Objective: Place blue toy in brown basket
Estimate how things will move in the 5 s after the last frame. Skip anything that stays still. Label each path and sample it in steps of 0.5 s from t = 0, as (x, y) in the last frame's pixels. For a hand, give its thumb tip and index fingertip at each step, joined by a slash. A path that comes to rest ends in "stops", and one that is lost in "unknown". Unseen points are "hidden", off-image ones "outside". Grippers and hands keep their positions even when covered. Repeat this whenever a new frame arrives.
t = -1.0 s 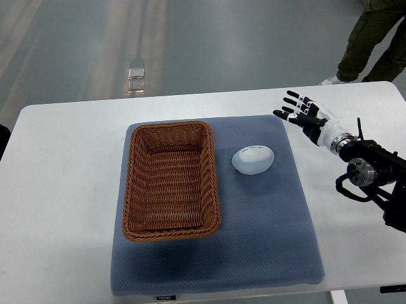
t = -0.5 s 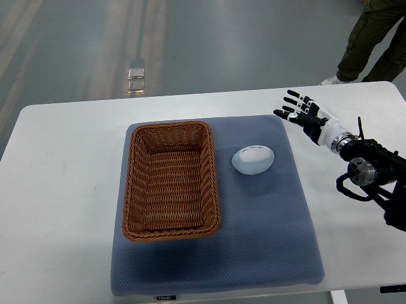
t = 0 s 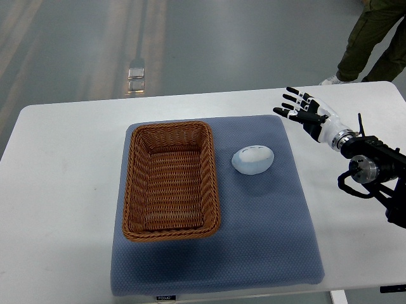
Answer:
light blue plush toy: (253, 160) (253, 160) (253, 160) (253, 160) (253, 160) (253, 160) (253, 153) (221, 138) (172, 142) (169, 160) (172, 158)
five-fingered robot hand: (274, 110)/(282, 105) (268, 114)/(276, 102) (265, 119)/(267, 97) (270, 129)/(248, 90) (263, 158)/(231, 127) (260, 173)/(227, 145) (259, 166)/(234, 146) (222, 146)/(206, 129) (176, 143)/(152, 121) (185, 139)/(157, 105) (229, 99)/(228, 66)

